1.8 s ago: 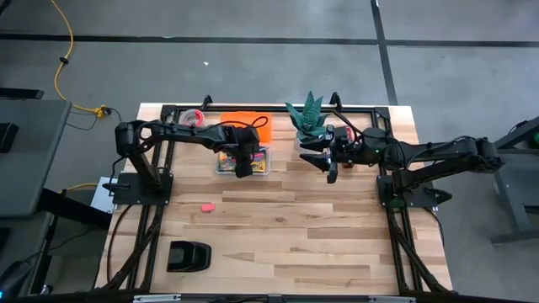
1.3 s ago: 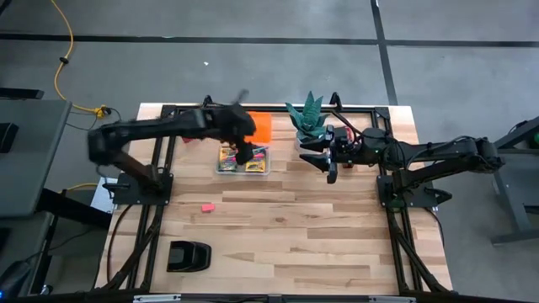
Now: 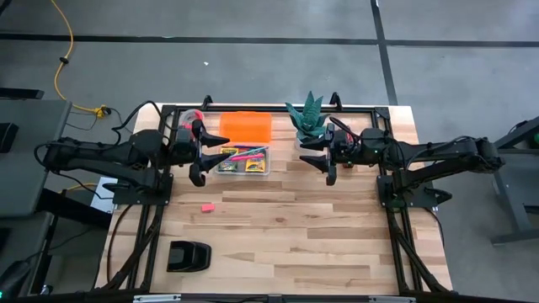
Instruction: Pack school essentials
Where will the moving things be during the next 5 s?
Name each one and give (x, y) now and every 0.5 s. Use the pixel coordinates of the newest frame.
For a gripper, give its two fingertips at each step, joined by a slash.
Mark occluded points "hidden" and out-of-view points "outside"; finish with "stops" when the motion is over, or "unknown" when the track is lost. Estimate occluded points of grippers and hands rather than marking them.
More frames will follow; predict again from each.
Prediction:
pink eraser: (208, 208) (208, 208) (208, 208) (208, 208) hidden hidden (220, 202) (232, 163) hidden hidden hidden
robot's left gripper: (230, 141)/(230, 154) (232, 145)/(233, 156) (215, 194)/(216, 205) (210, 201)/(210, 212) (208, 203)/(208, 213) (208, 207)/(208, 210) (221, 208)/(221, 212) (232, 152)/(233, 157) (229, 146)/(230, 150) (246, 137)/(247, 141) (246, 160)/(247, 163)

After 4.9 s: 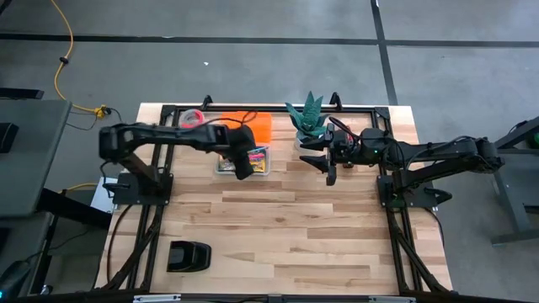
robot's left gripper: (247, 158)/(248, 161) (242, 161)/(244, 164) (239, 161)/(242, 162) (237, 161)/(243, 163) (247, 141)/(254, 146) (226, 142)/(224, 151) (225, 150)/(223, 160) (224, 150)/(222, 157) (218, 166)/(218, 166) (214, 177)/(214, 177) (216, 177)/(216, 177)

